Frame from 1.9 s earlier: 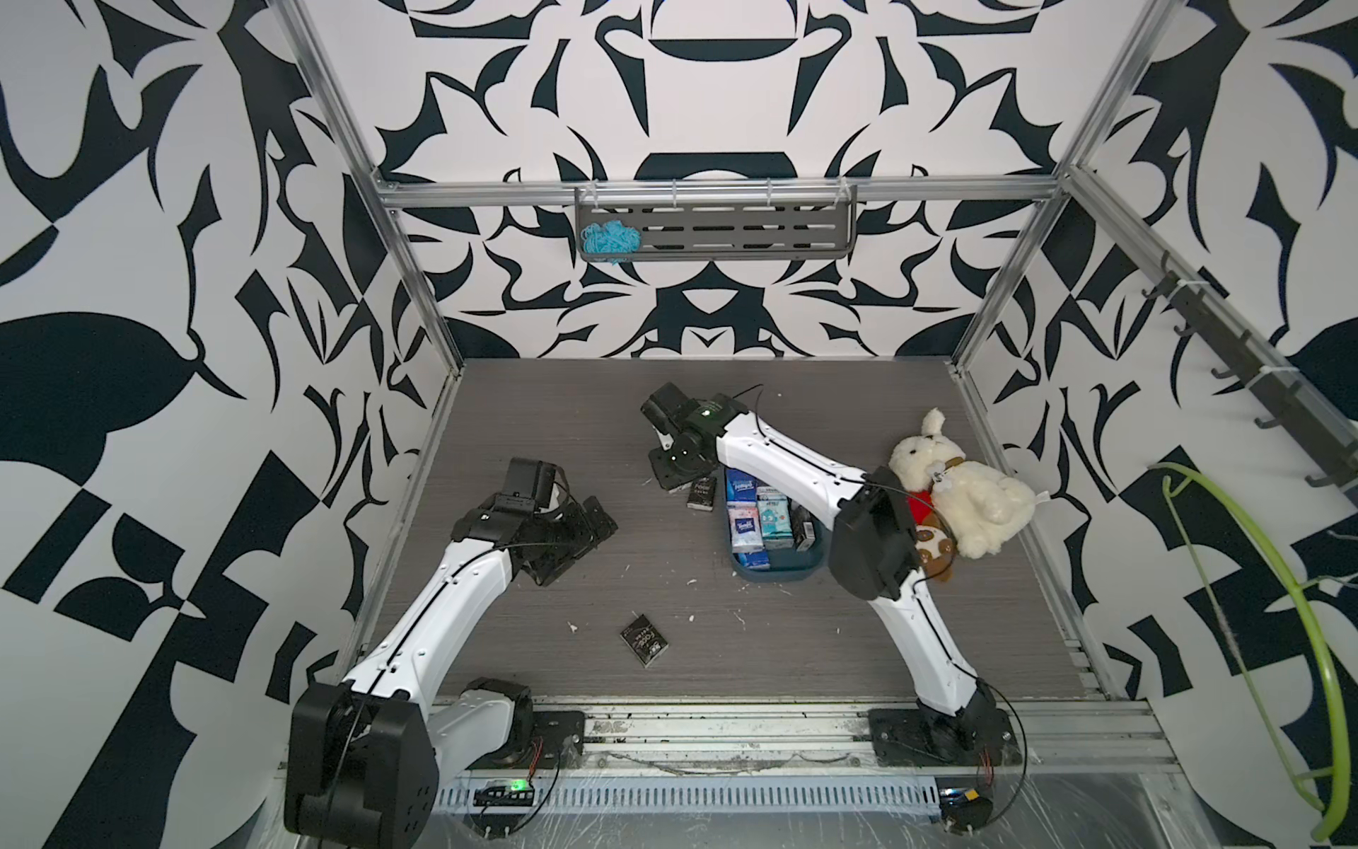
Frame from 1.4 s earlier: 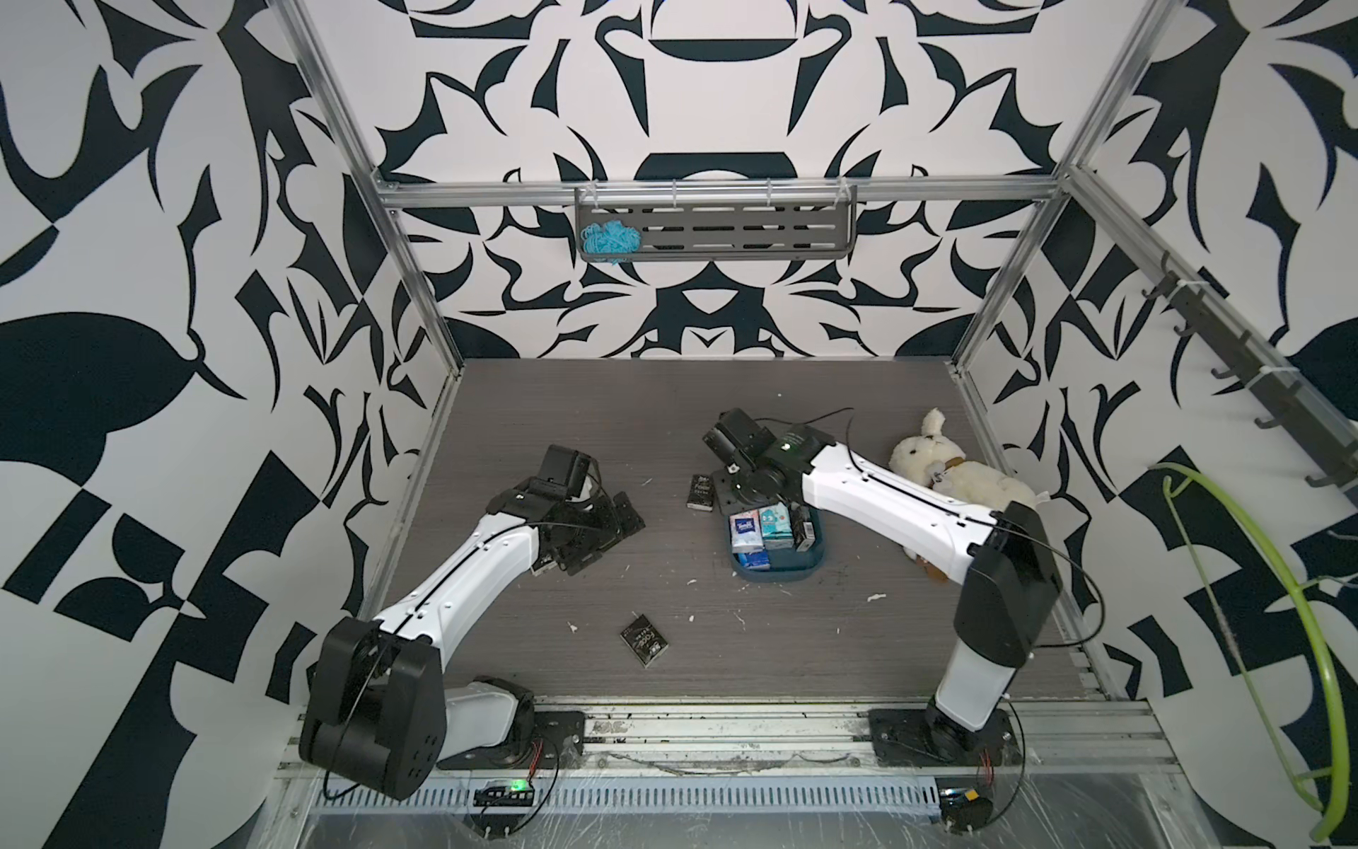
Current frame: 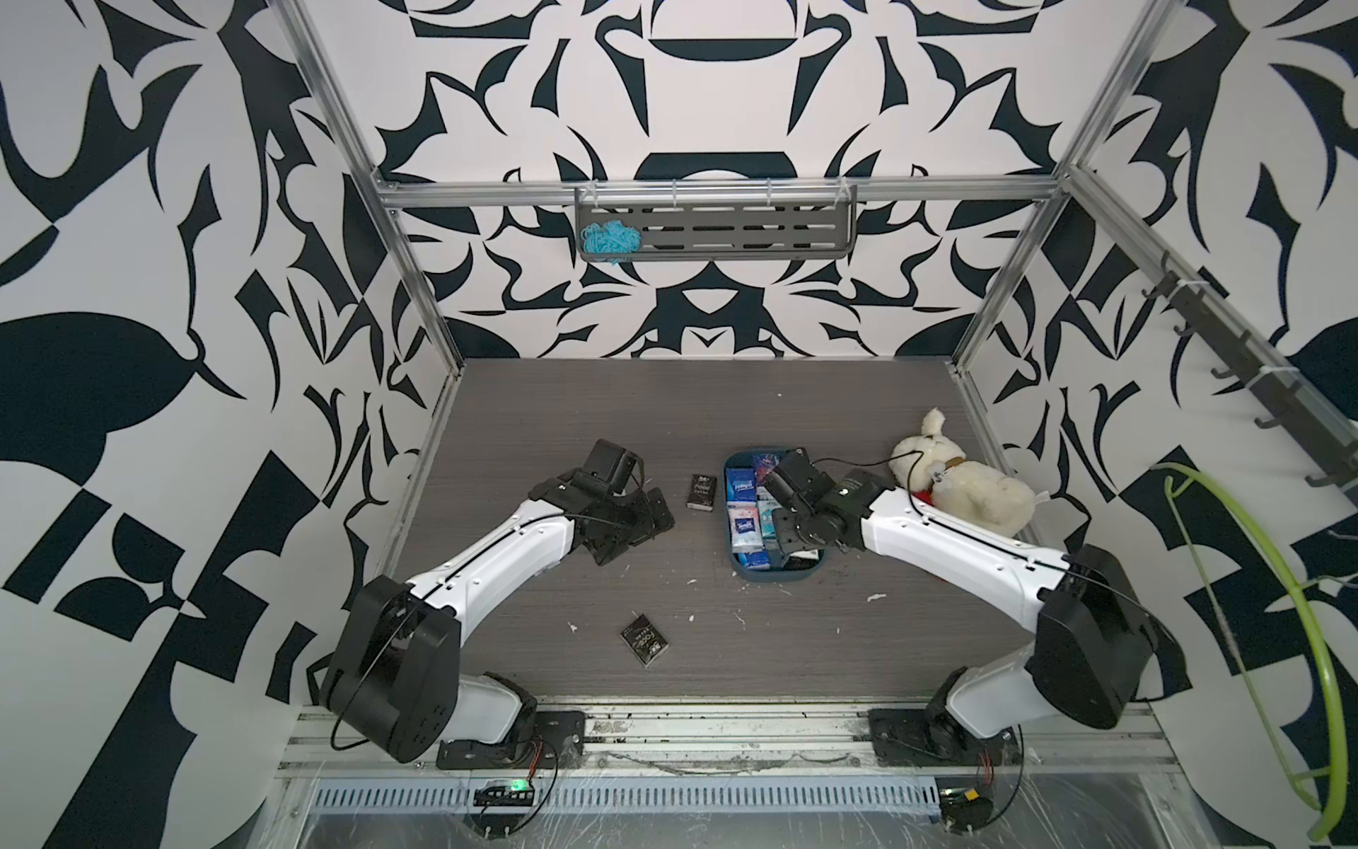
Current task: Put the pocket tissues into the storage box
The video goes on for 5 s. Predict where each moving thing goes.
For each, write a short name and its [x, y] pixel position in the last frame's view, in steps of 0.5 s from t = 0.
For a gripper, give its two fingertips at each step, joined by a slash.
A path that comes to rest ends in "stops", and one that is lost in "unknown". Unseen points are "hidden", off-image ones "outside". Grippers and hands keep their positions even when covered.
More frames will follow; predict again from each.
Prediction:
black tissue pack: [702, 490] [702, 490] [702, 490] [702, 490] [702, 490] [701, 490] [709, 487] [748, 501] [788, 530] stops
robot's left gripper: [628, 546]/[674, 521] [629, 539]/[675, 515] [606, 538]/[652, 511] [588, 543]/[634, 516] [583, 545]/[631, 518] [574, 552]/[622, 524] [575, 554]/[621, 523] [590, 550]/[633, 519] [610, 538]/[653, 511] stops
robot's right gripper: [783, 533]/[817, 528] [739, 506]/[771, 504] [673, 486]/[702, 483] [678, 485]/[712, 481] [682, 486]/[717, 484] [683, 485]/[711, 486] [691, 479]/[709, 480] [737, 489]/[757, 490] [782, 521]/[804, 520] [774, 519]/[795, 516] [776, 529]/[800, 527]

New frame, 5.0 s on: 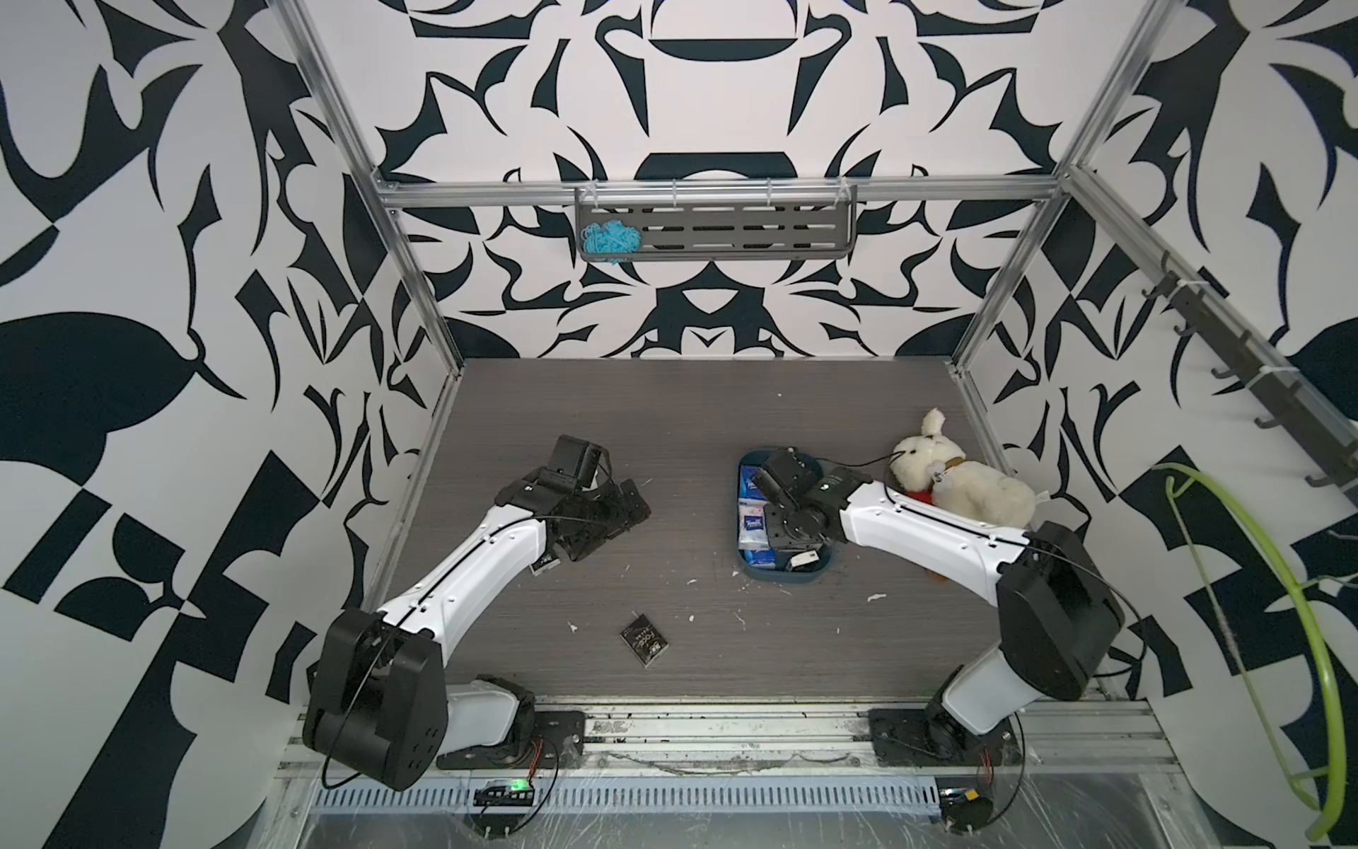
robot's left gripper: [605, 538]/[649, 510] [602, 539]/[646, 510] [600, 540]/[644, 511] [595, 539]/[640, 510] [591, 541]/[637, 512] [576, 533]/[622, 502] [558, 538]/[607, 509] [516, 552]/[563, 518] [518, 561]/[557, 537] [533, 554]/[553, 543] [540, 543]/[557, 531]
robot's right gripper: [776, 529]/[800, 527] [771, 529]/[802, 527] [761, 544]/[791, 545] [764, 543]/[795, 545] [759, 554]/[790, 556] [764, 537]/[795, 539] [743, 515]/[774, 517] [741, 520]/[772, 522] [760, 517]/[791, 521] [772, 513]/[804, 517] [784, 512]/[816, 518]

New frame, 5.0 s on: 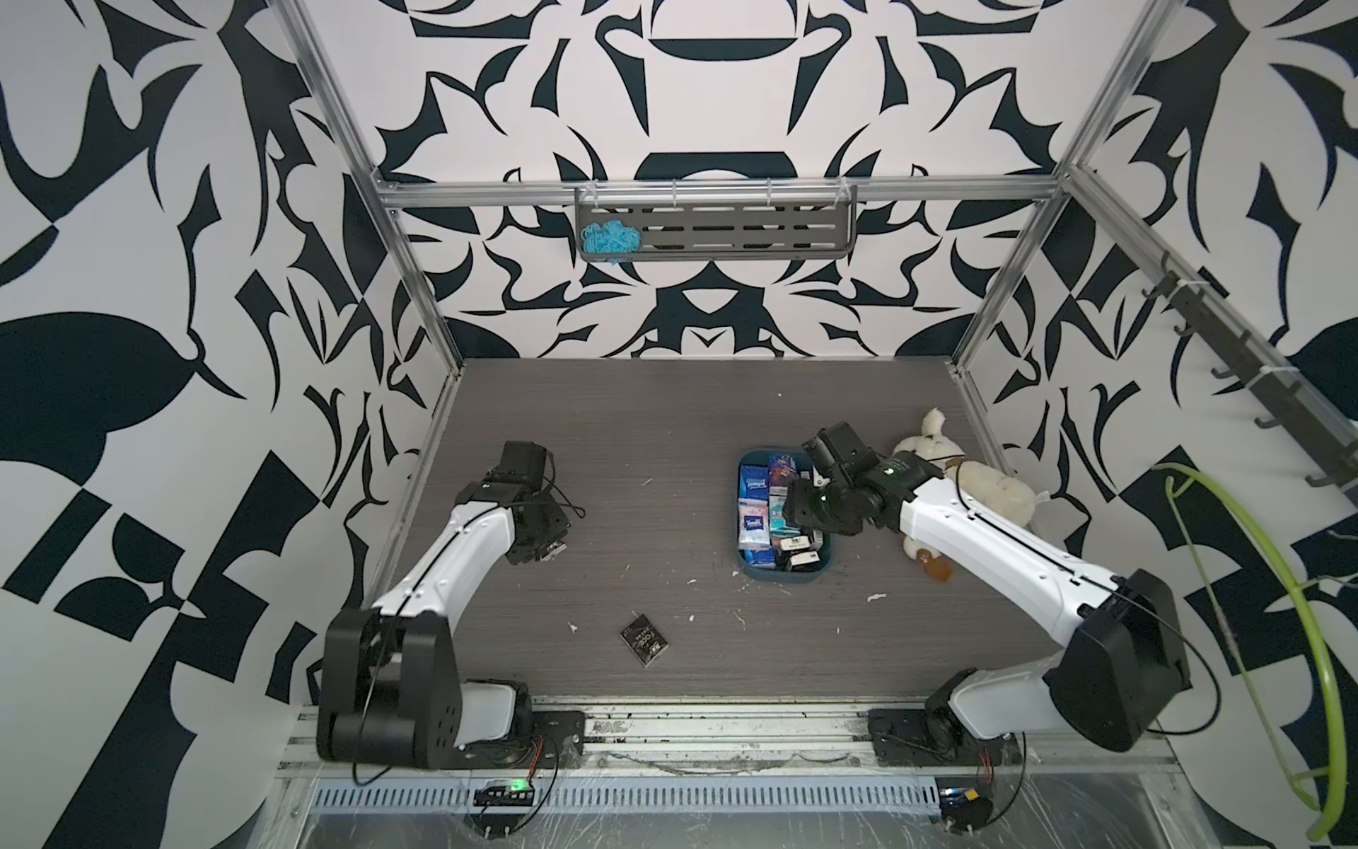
black tissue pack: [547, 545] hidden hidden hidden hidden hidden hidden hidden hidden hidden [772, 558]
robot's left gripper: [540, 543]/[557, 531] [604, 549]/[623, 538] [708, 535]/[730, 529] [752, 531]/[774, 527] [755, 537]/[792, 532] [697, 537]/[745, 528] [631, 589]/[683, 563] [636, 624]/[691, 597] [639, 637]/[694, 614] [631, 637]/[686, 613] [608, 642]/[662, 612]
robot's right gripper: [784, 512]/[816, 518] [821, 520]/[852, 534] [821, 521]/[851, 537] [824, 520]/[853, 536] [820, 526]/[850, 541] [776, 539]/[805, 546] [742, 544]/[770, 549] [743, 550]/[772, 554] [748, 541]/[777, 544] [749, 515]/[778, 518] [743, 536]/[770, 539]

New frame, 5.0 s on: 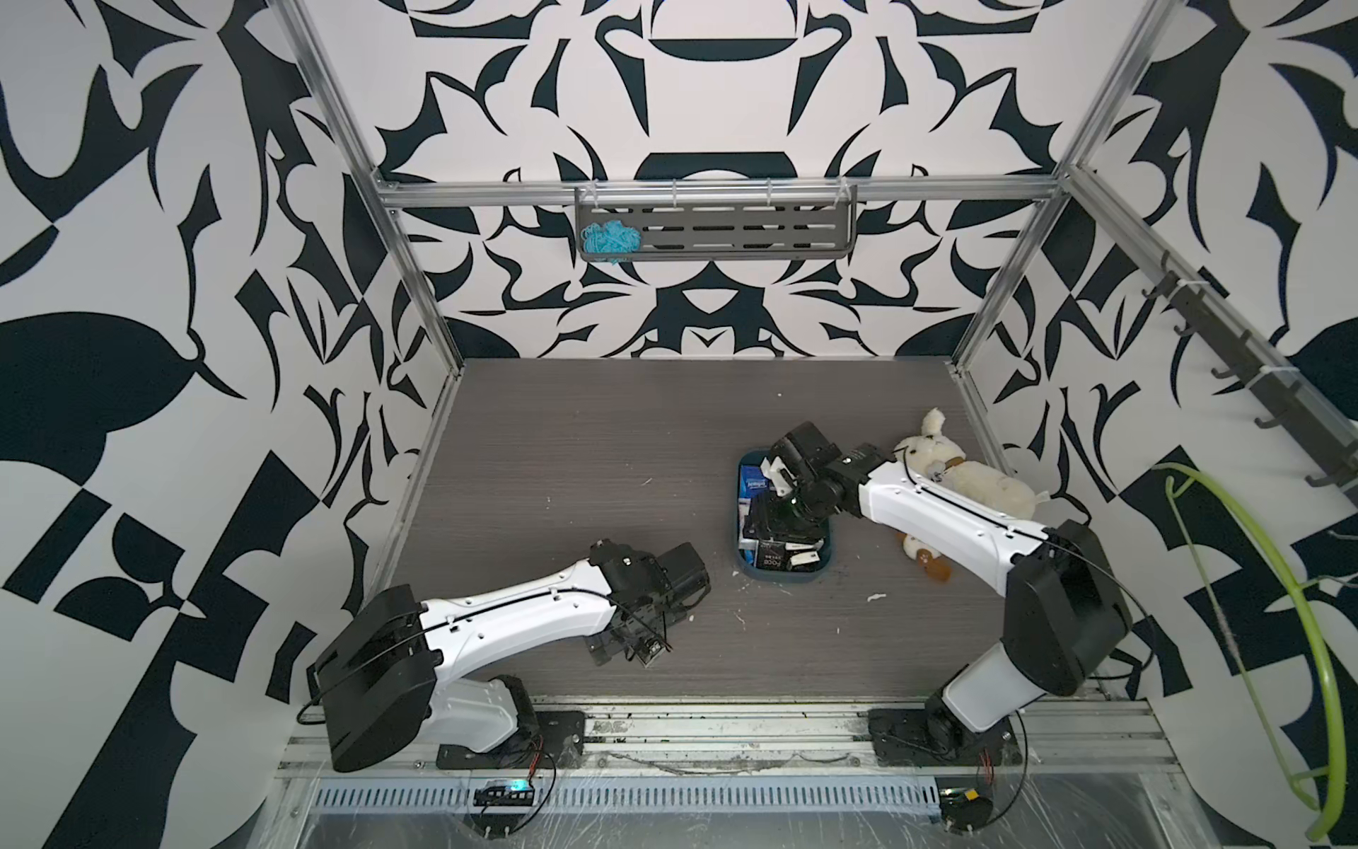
robot's left gripper: [608, 642]/[662, 612] [602, 646]/[657, 615] [600, 648]/[655, 617] [609, 652]/[664, 622] [623, 650]/[664, 625] [628, 644]/[650, 630] [658, 578]/[683, 567] [724, 528]/[752, 525] [752, 527]/[780, 526] [740, 531]/[786, 529] [654, 514]/[699, 495]
robot's right gripper: [743, 536]/[770, 539] [746, 551]/[774, 555] [741, 555]/[769, 559] [743, 524]/[771, 527] [760, 523]/[788, 527] [767, 525]/[796, 530] [778, 532]/[806, 539] [812, 528]/[839, 542] [819, 533]/[846, 548] [811, 539]/[837, 552] [747, 535]/[773, 543]

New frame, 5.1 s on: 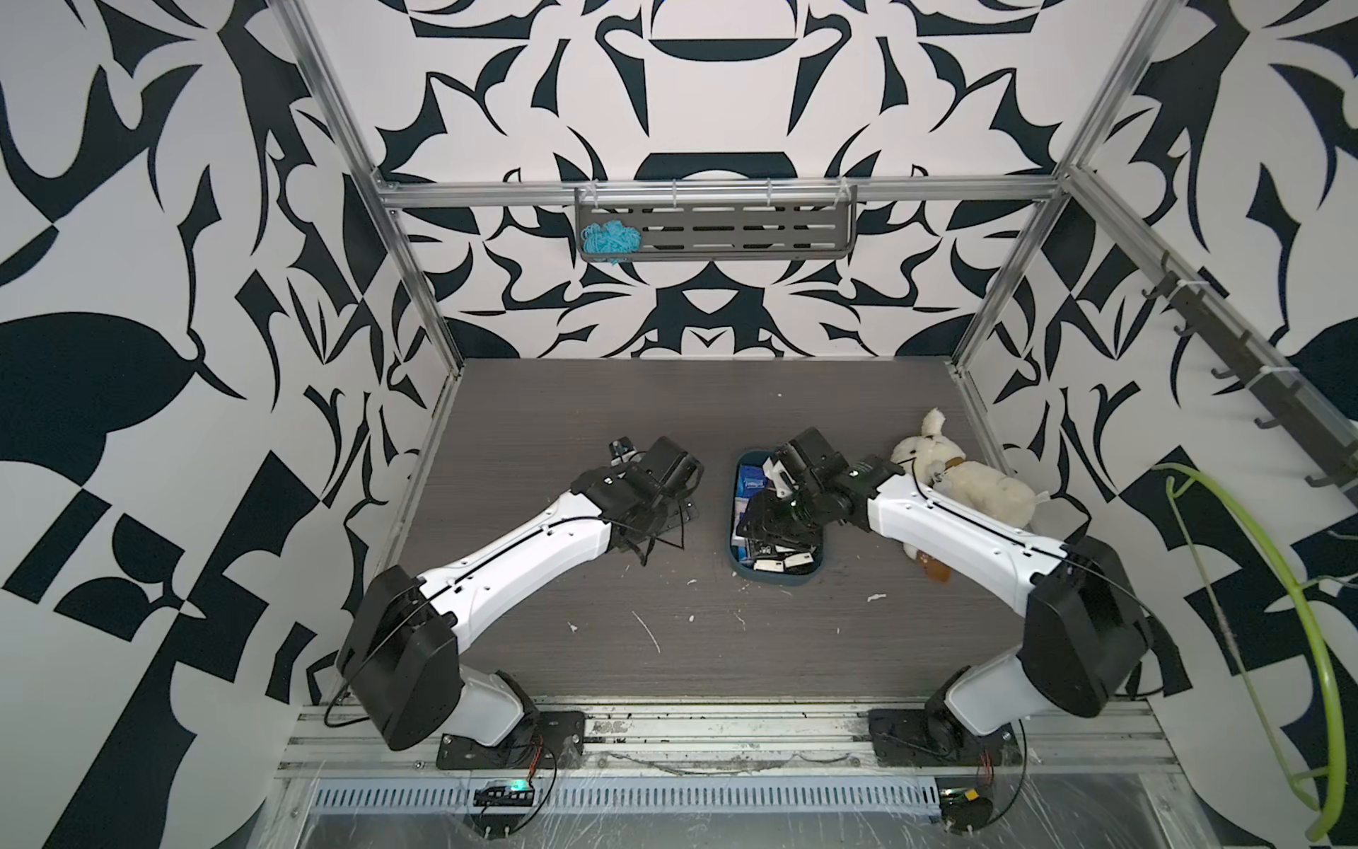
robot's left gripper: [638, 524]/[682, 503] [615, 533]/[658, 508] [590, 536]/[635, 506] [573, 551]/[618, 520] [559, 549]/[604, 516] [545, 544]/[590, 510] [544, 544]/[589, 511] [537, 549]/[584, 516] [532, 549]/[579, 517] stops

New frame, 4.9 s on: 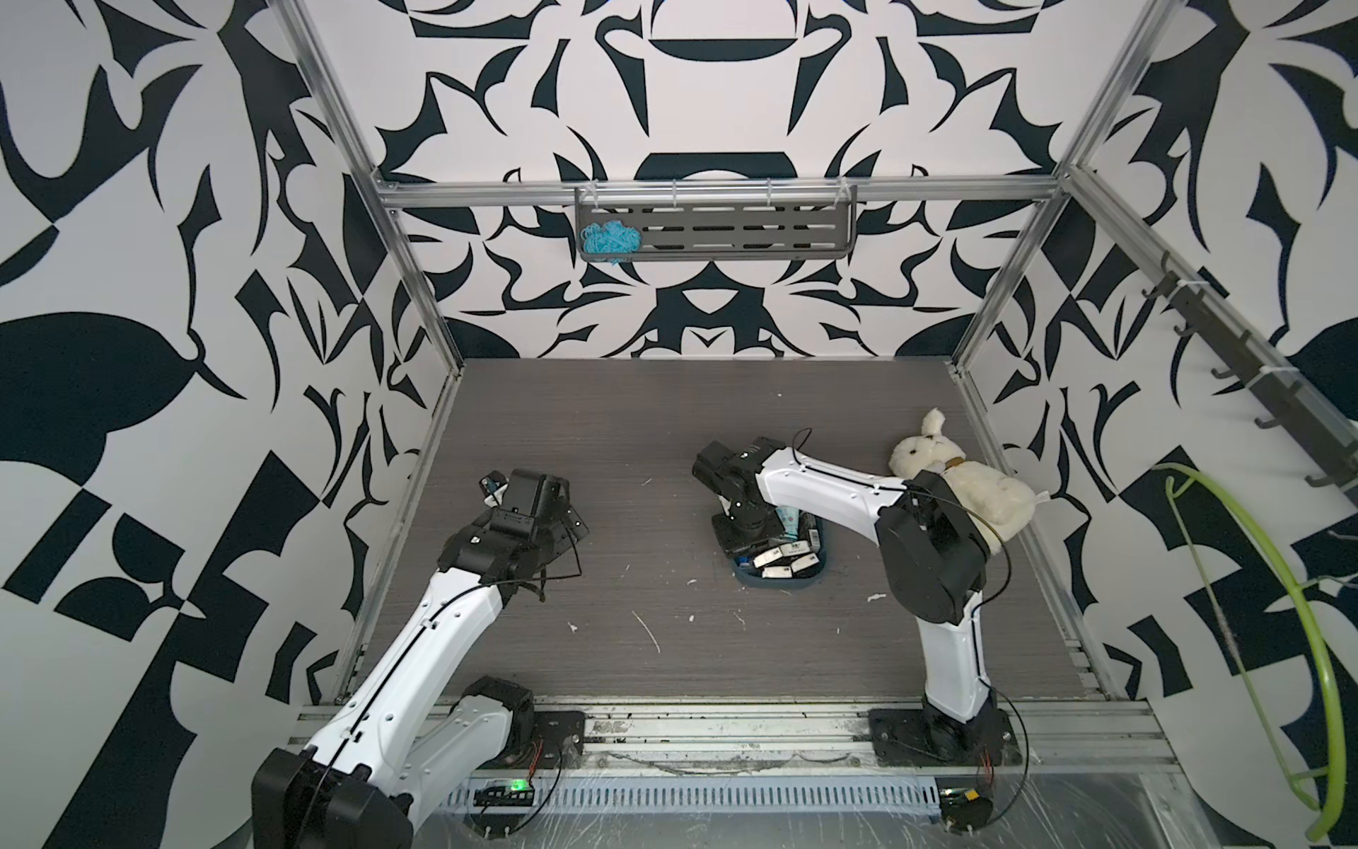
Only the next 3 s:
black tissue pack: [768, 556] [766, 552] hidden hidden hidden [747, 537] [747, 537]
robot's left gripper: [525, 554]/[571, 520] [526, 553]/[571, 519] [535, 546]/[580, 513] [536, 542]/[582, 510] [523, 537]/[576, 507] [478, 532]/[530, 505] [483, 500]/[534, 482]
robot's right gripper: [744, 551]/[744, 551] [739, 528]/[741, 527] [762, 557]/[786, 555] [738, 555]/[760, 553] [735, 528]/[775, 522] [857, 496]/[895, 504] [860, 467]/[900, 467]

